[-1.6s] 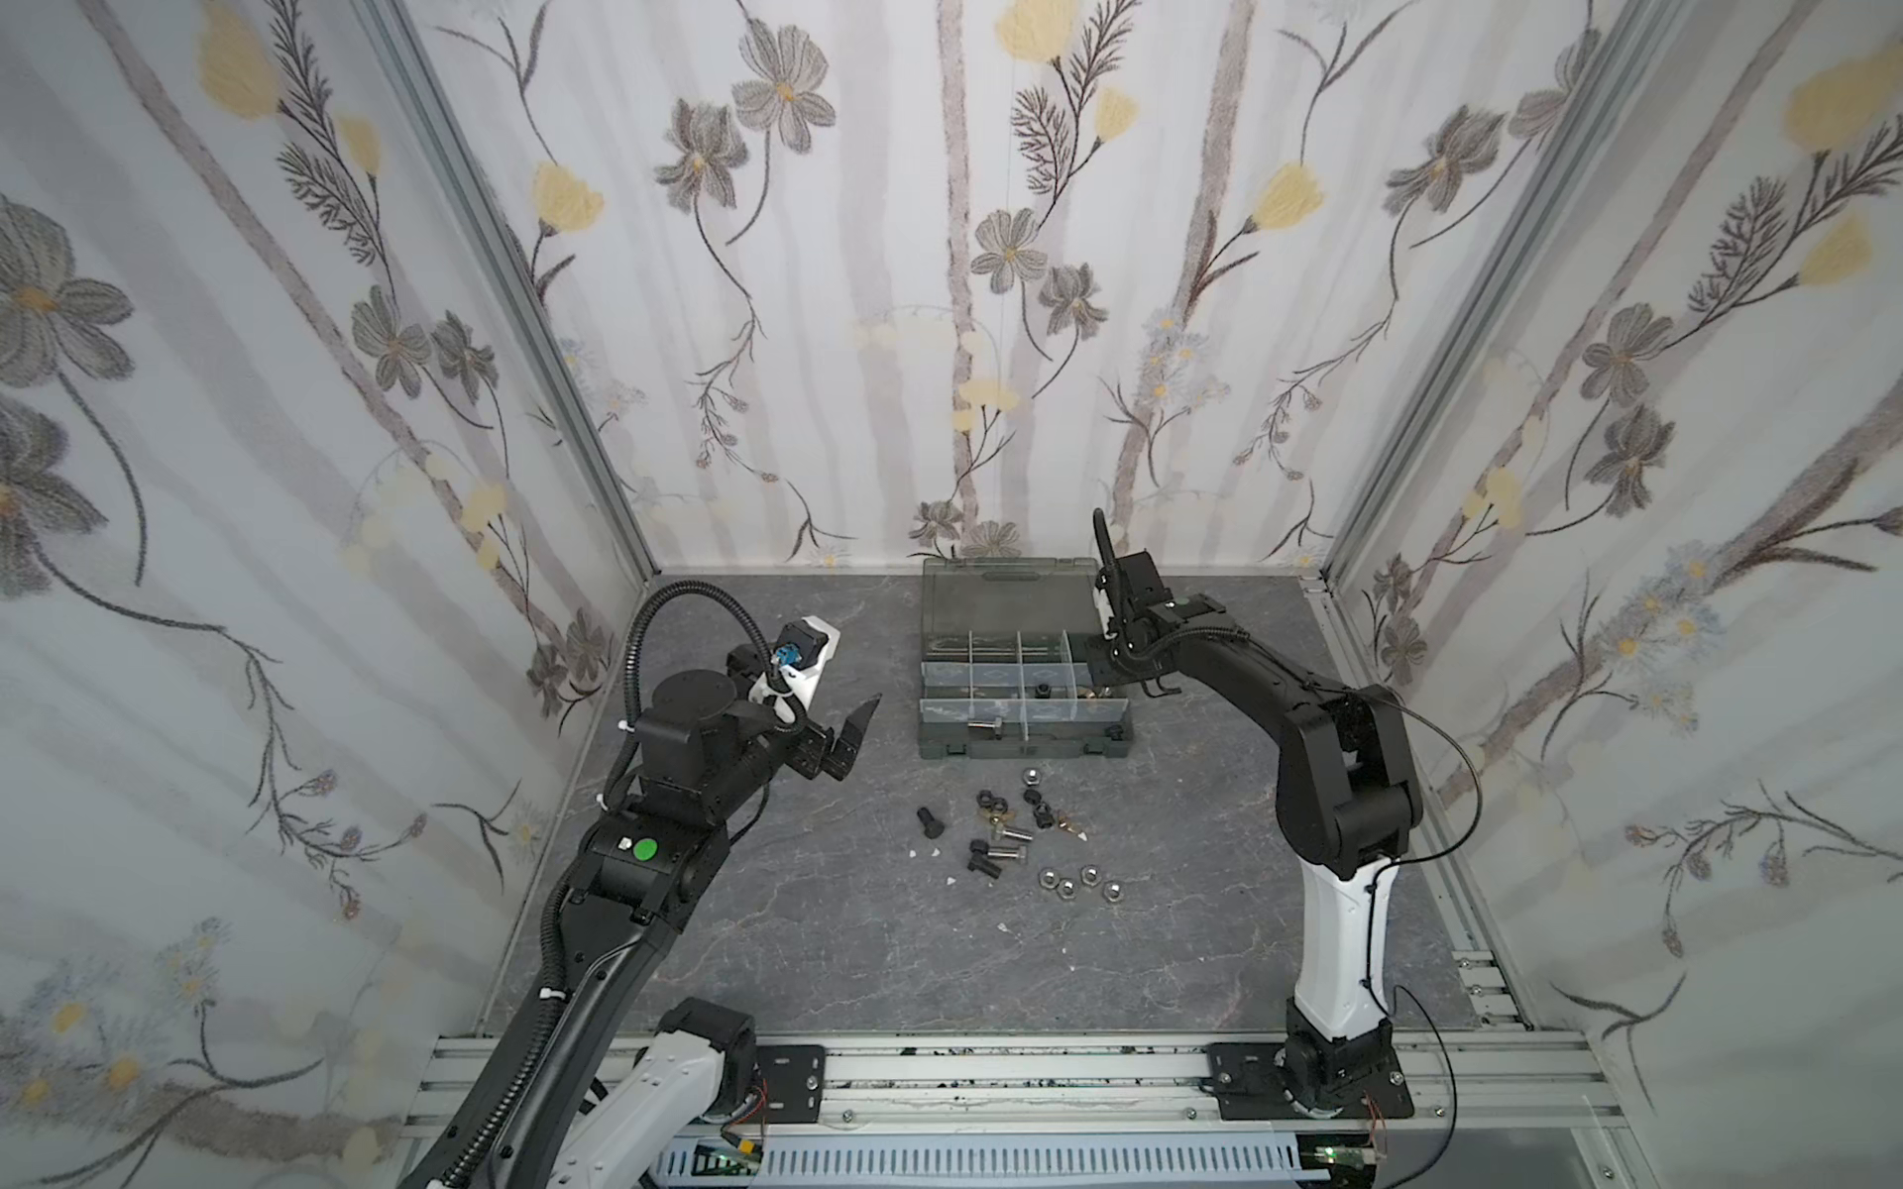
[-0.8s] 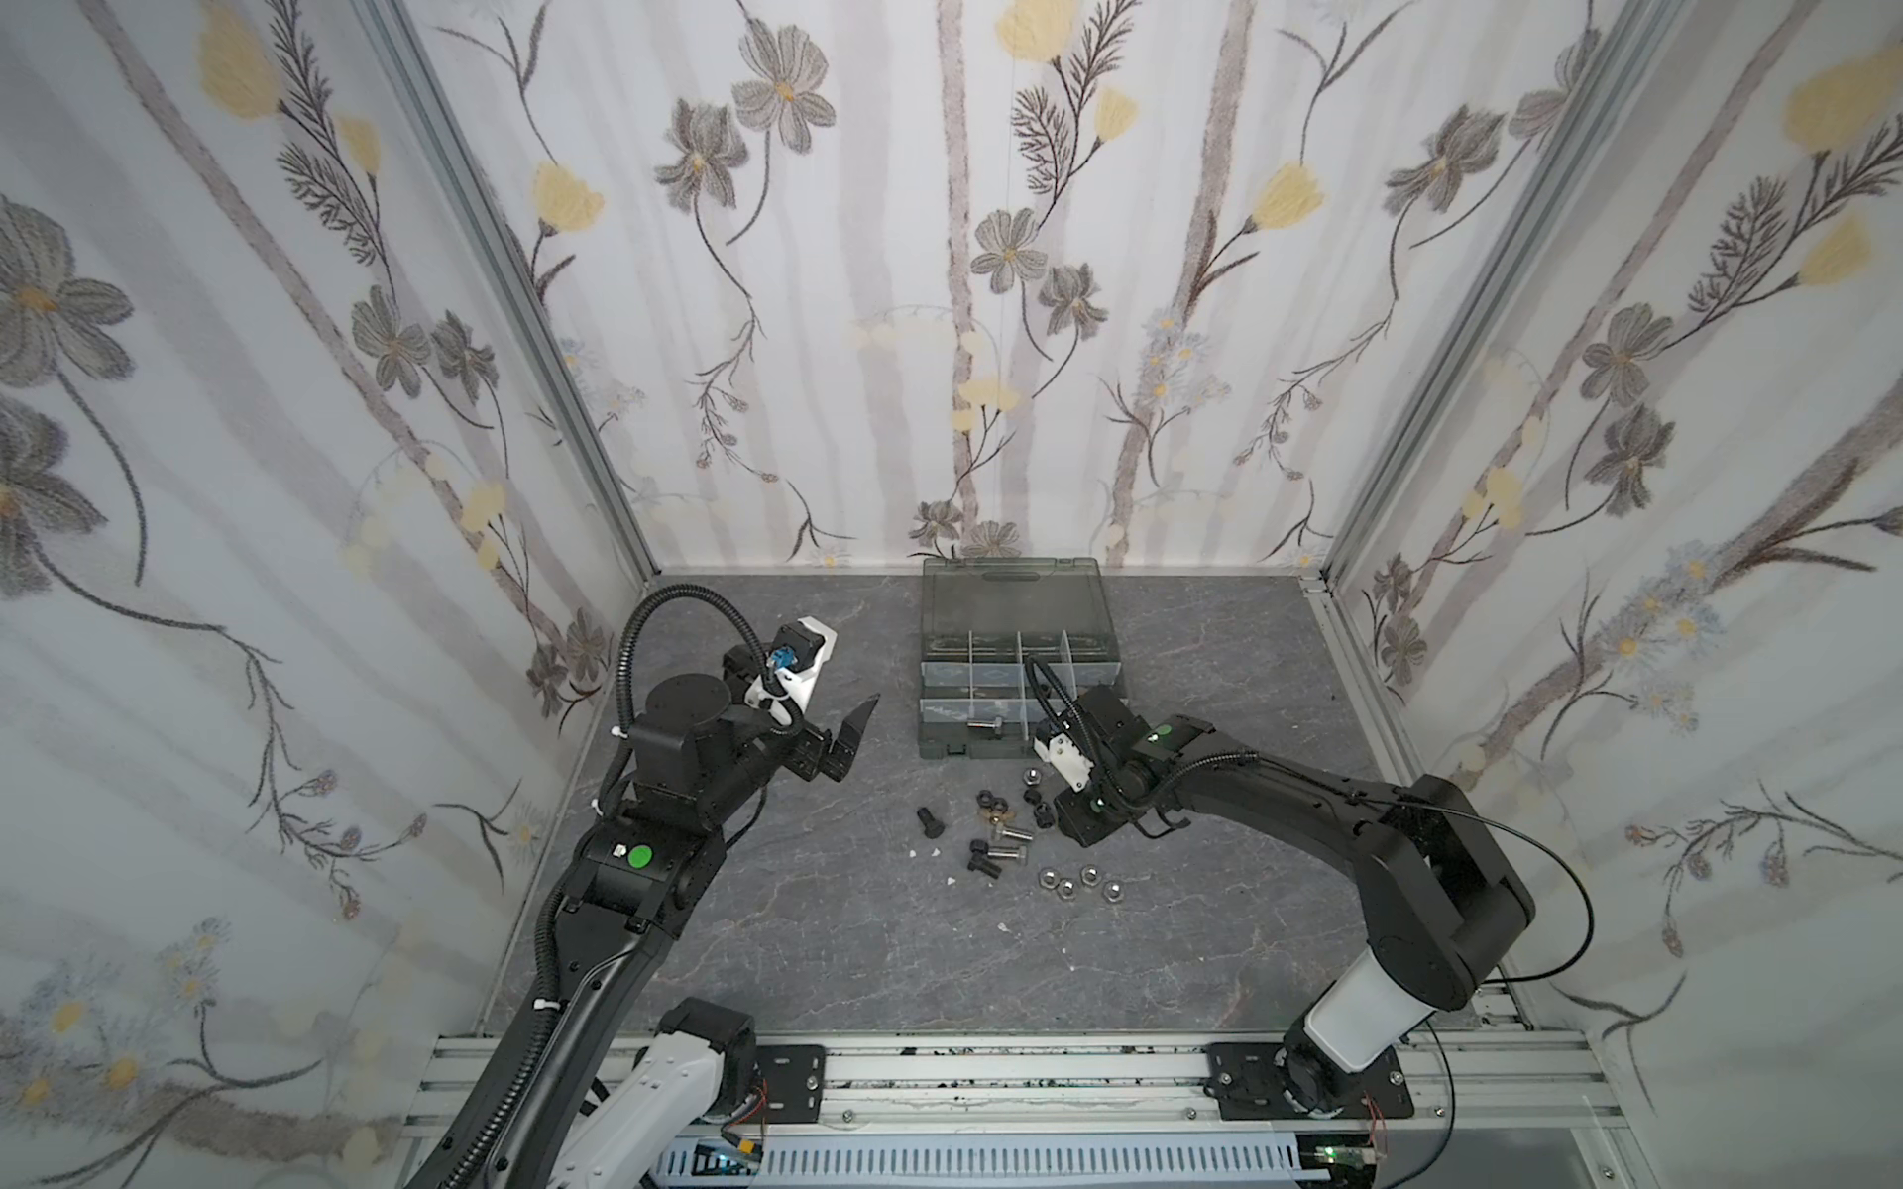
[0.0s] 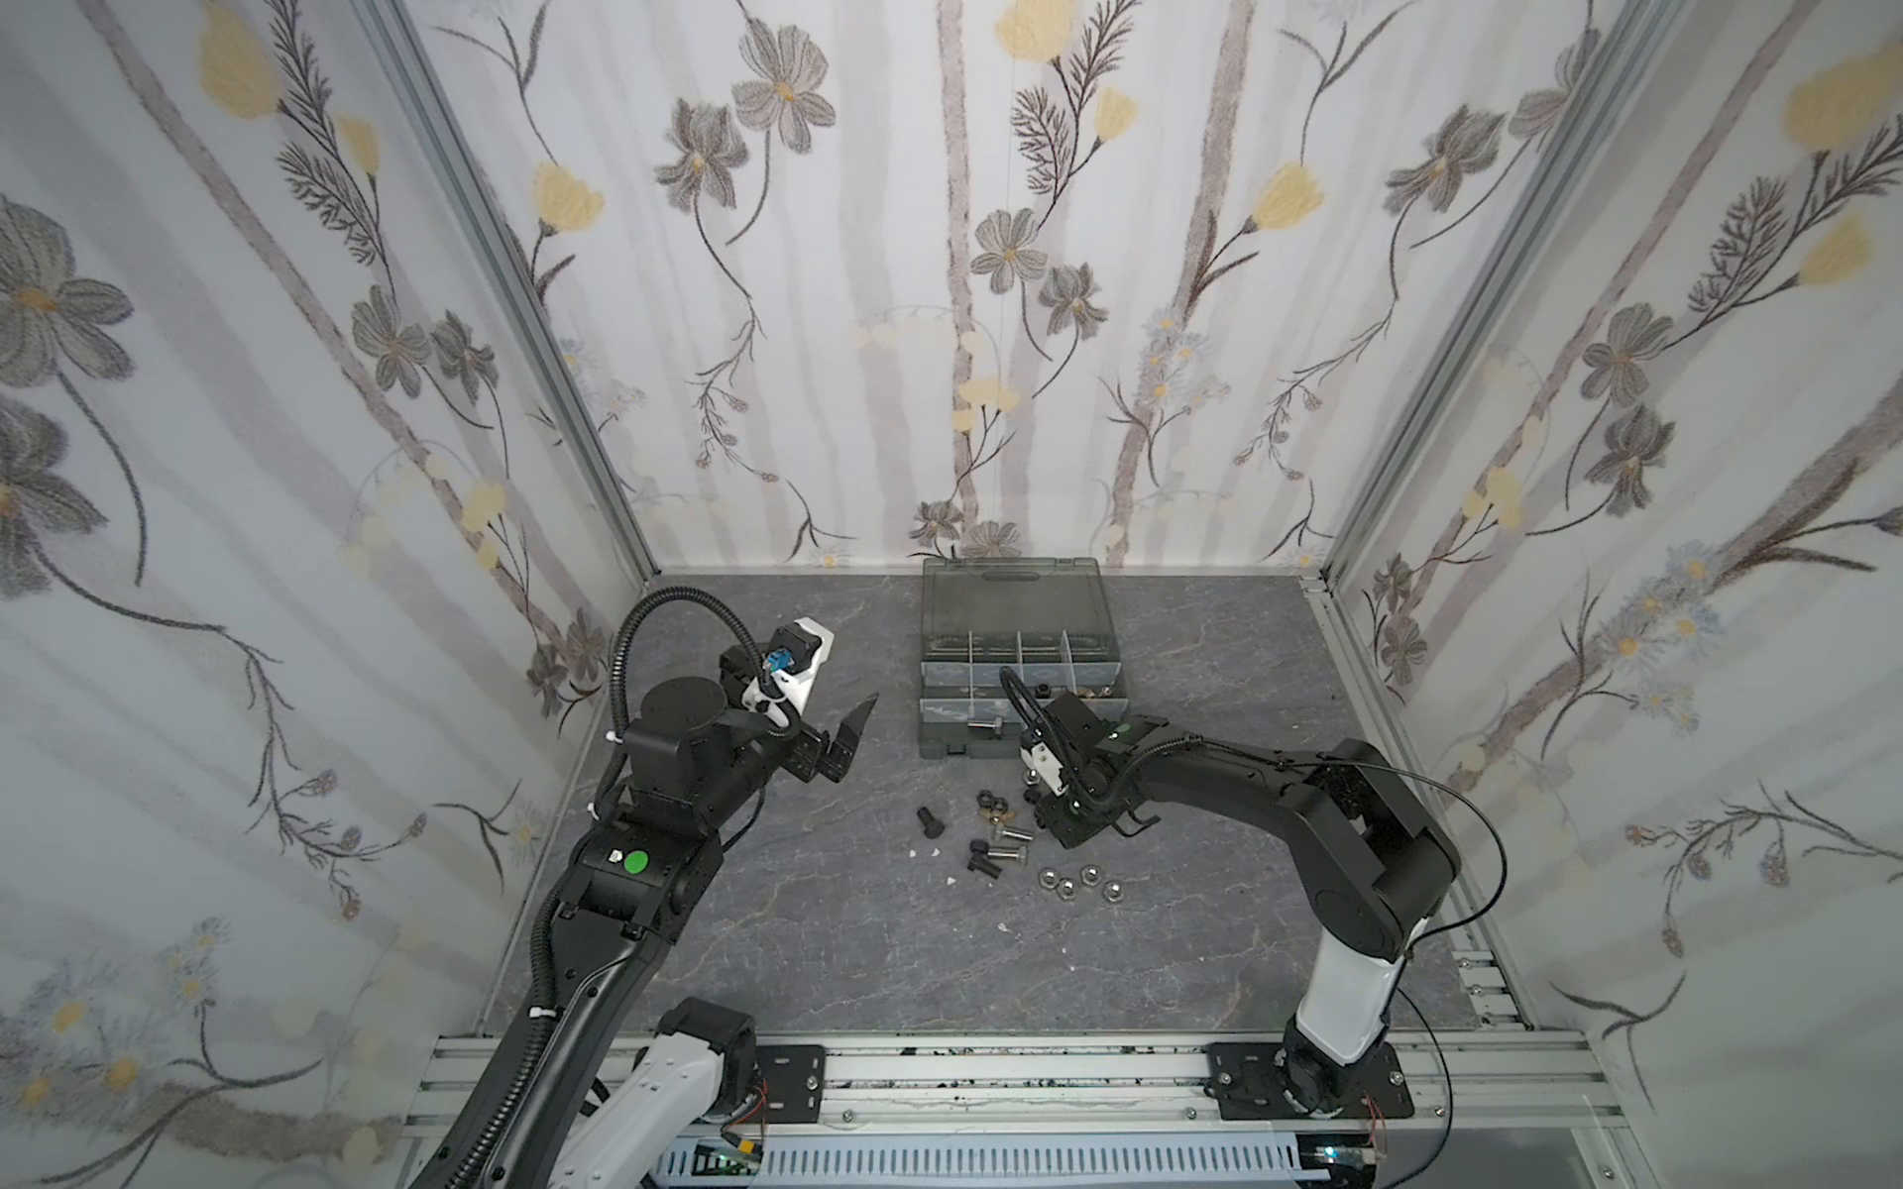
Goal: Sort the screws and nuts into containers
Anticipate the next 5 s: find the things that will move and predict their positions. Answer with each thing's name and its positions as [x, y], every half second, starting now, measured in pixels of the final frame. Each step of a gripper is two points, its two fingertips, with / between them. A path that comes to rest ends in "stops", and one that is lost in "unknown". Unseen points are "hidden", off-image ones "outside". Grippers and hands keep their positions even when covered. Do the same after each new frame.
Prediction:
right gripper: [1065, 829]/[1059, 820] [1076, 791]/[1070, 782] [1085, 746]/[1079, 737] [1083, 688]/[1080, 678] [1086, 693]/[1083, 680] [1088, 696]/[1082, 681] [1059, 799]/[1050, 785] [1047, 826]/[1035, 811] [1045, 823]/[1035, 810] [1044, 815]/[1035, 803] [1032, 733]/[1023, 721]

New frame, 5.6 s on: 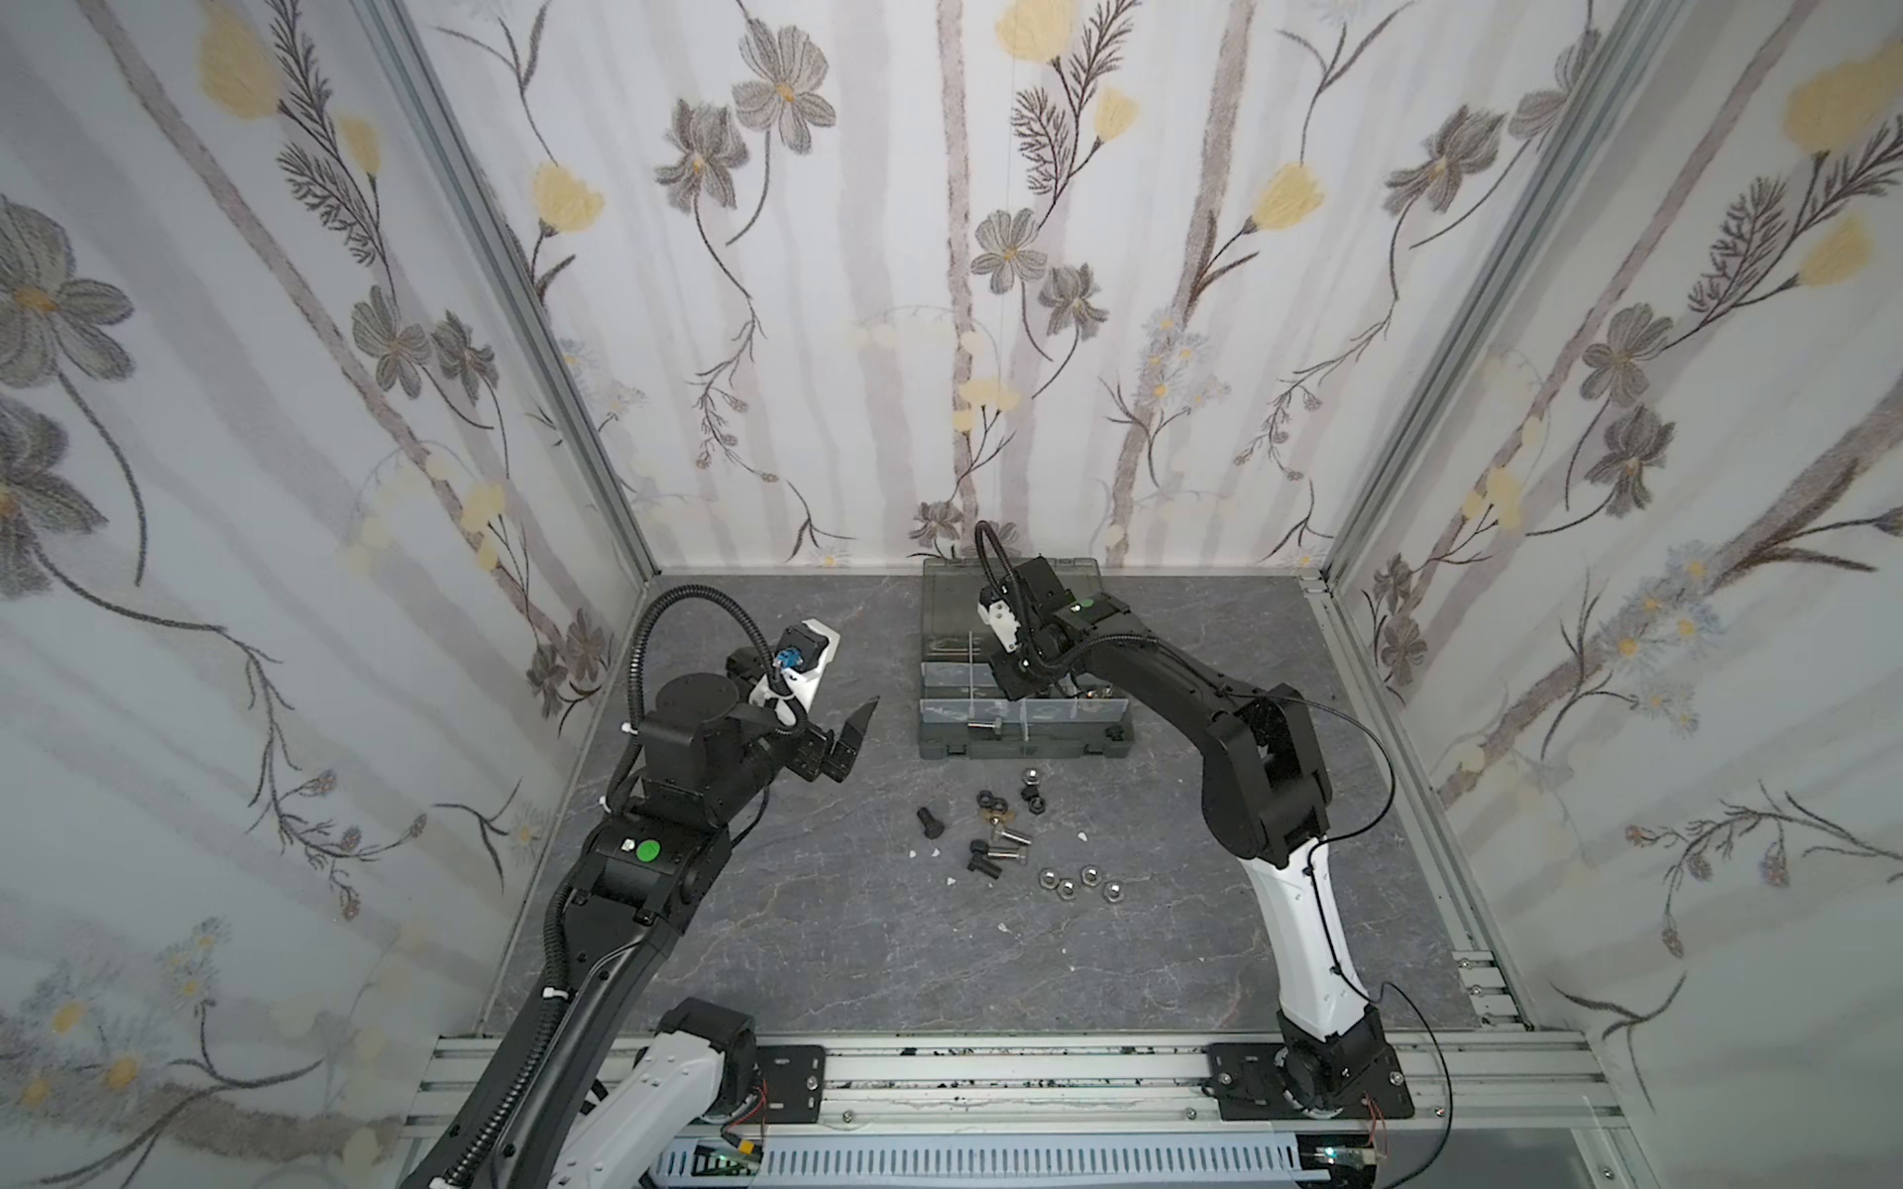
right gripper: [1011, 693]/[1002, 681] [1037, 687]/[1028, 671] [1055, 681]/[1046, 663] [1055, 719]/[1045, 702] [1047, 823]/[1035, 806] [1032, 820]/[1020, 803] [1029, 811]/[1017, 794] [1035, 814]/[1026, 800] [1038, 811]/[1029, 800] [1038, 775]/[1029, 764] [1041, 715]/[1032, 703]

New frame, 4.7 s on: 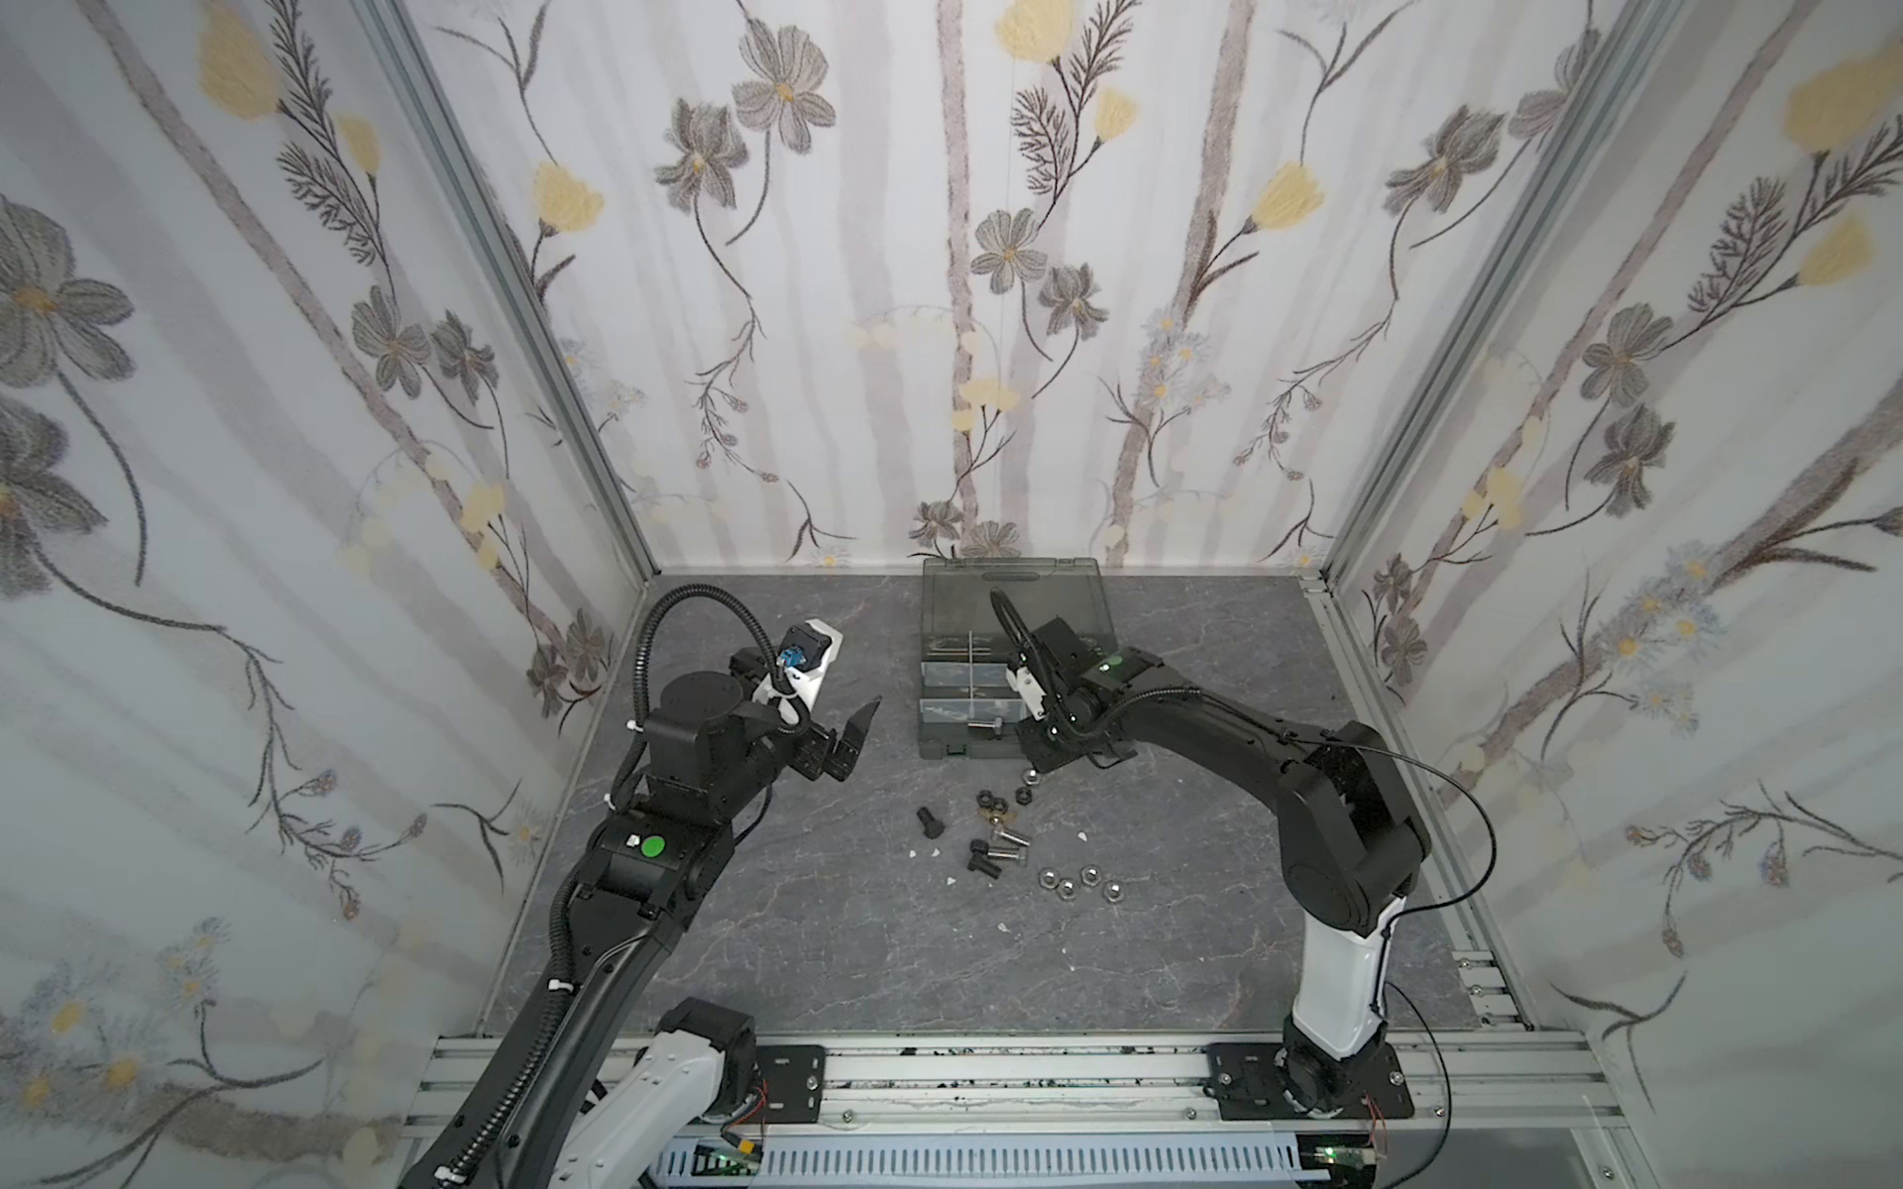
right gripper: [1038, 761]/[1029, 749] [1044, 684]/[1035, 672] [1042, 693]/[1032, 678] [1049, 688]/[1039, 671] [1051, 703]/[1041, 686] [1047, 737]/[1036, 719] [1030, 757]/[1018, 740] [1023, 780]/[1011, 765] stops

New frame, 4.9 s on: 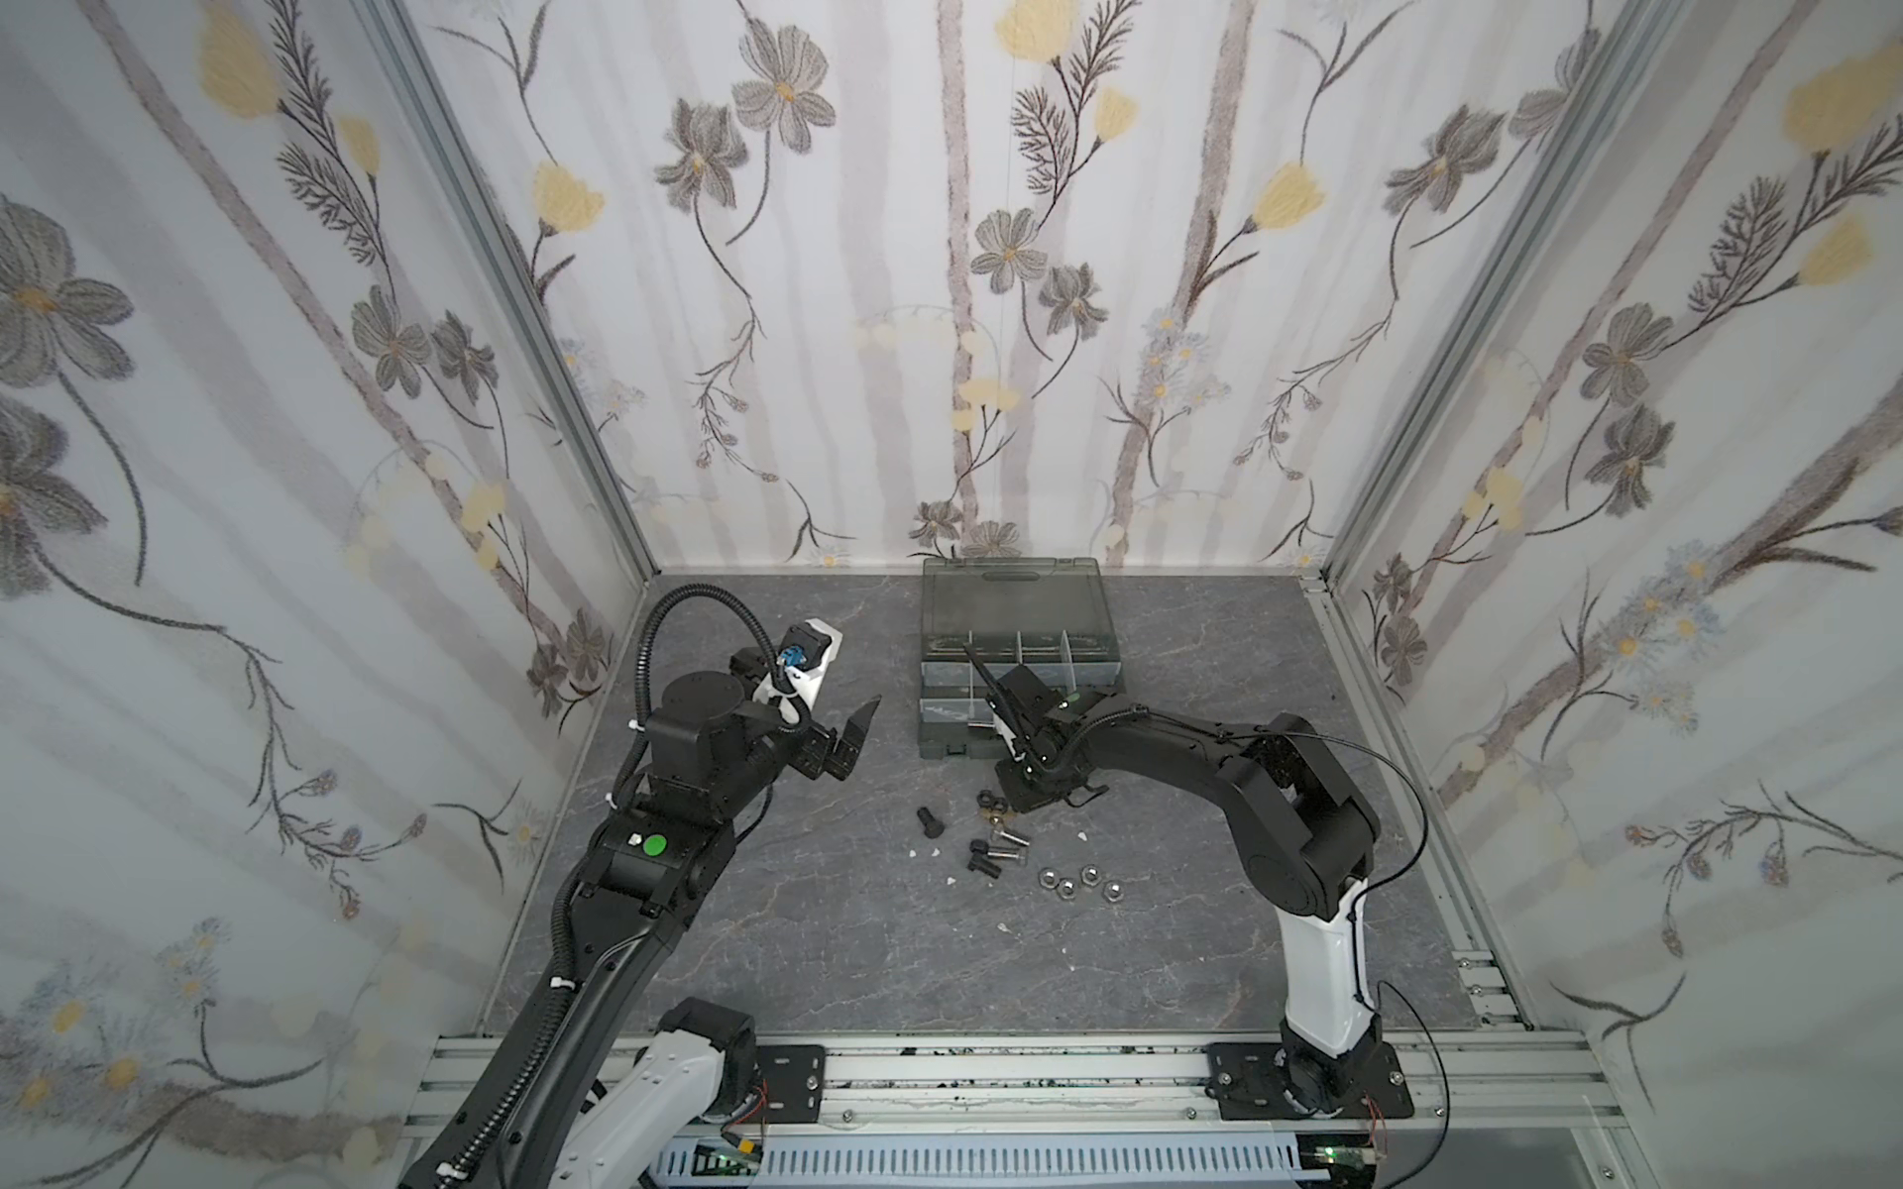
right gripper: [1020, 800]/[1011, 788] [1044, 728]/[1035, 716] [1046, 713]/[1037, 700] [1049, 699]/[1040, 684] [1040, 723]/[1030, 708] [1023, 773]/[1011, 758] [1029, 782]/[1017, 770] [1029, 782]/[1020, 770] [1019, 750]/[1010, 738] [1010, 718]/[1001, 706] [1003, 693]/[993, 680]

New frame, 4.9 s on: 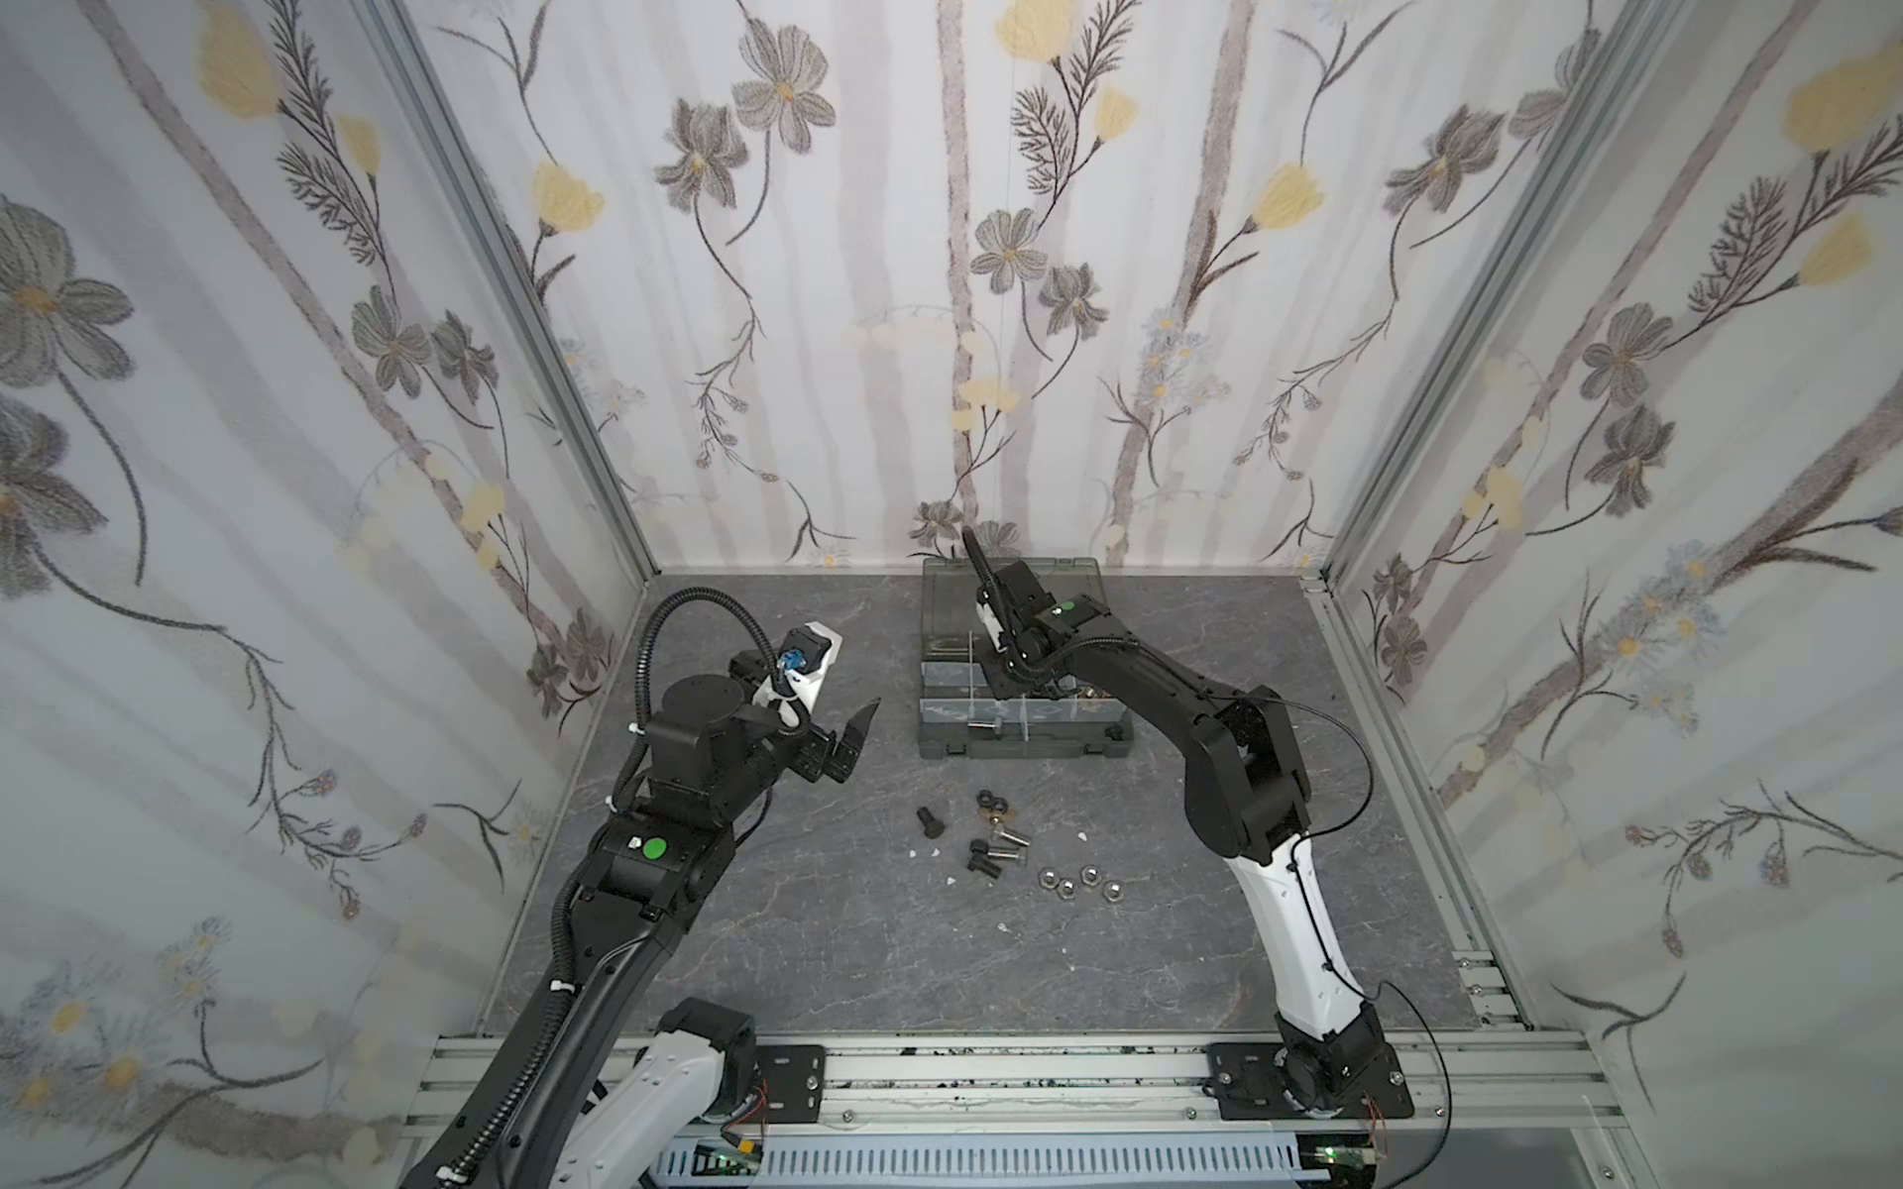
right gripper: [1002, 693]/[993, 681] [1004, 693]/[993, 676] [1070, 784]/[1059, 766] [1112, 865]/[1100, 847] [1112, 892]/[1100, 874] [1110, 895]/[1100, 882] [1078, 823]/[1069, 811] [1032, 724]/[1023, 712] [1009, 704]/[1000, 692] [1011, 712]/[1002, 699] [1054, 762]/[1044, 748]

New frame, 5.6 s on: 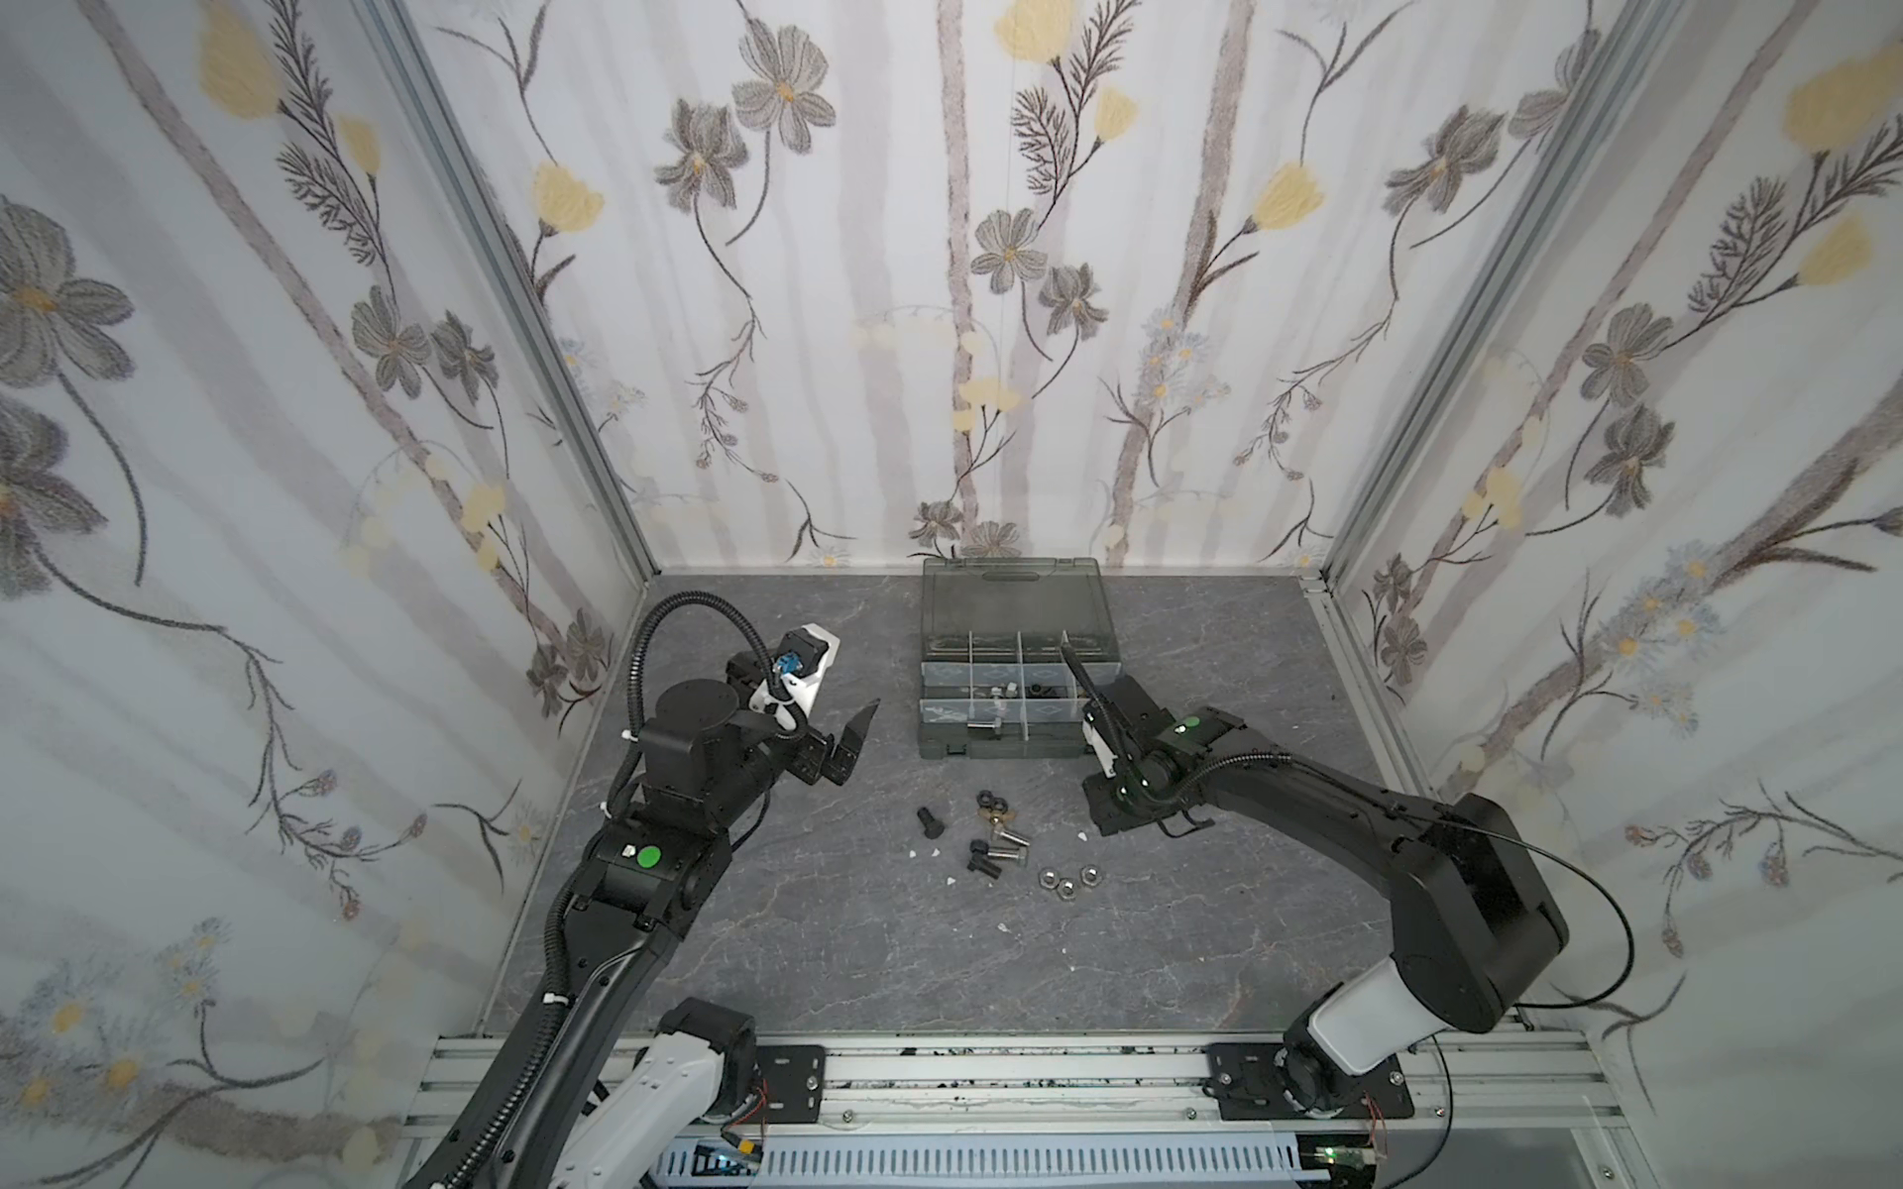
silver nut: [1088, 877] hidden hidden hidden hidden hidden hidden hidden [990, 690] stops
right gripper: [1106, 823]/[1094, 806] [1095, 861]/[1083, 845] [1086, 883]/[1076, 870] [1078, 871]/[1069, 859] [1045, 756]/[1036, 744] [1019, 715]/[1010, 702] [996, 699]/[987, 684] [1020, 721]/[1009, 706] [1077, 850]/[1065, 832] [1055, 909]/[1043, 891] [1053, 907]/[1041, 889]

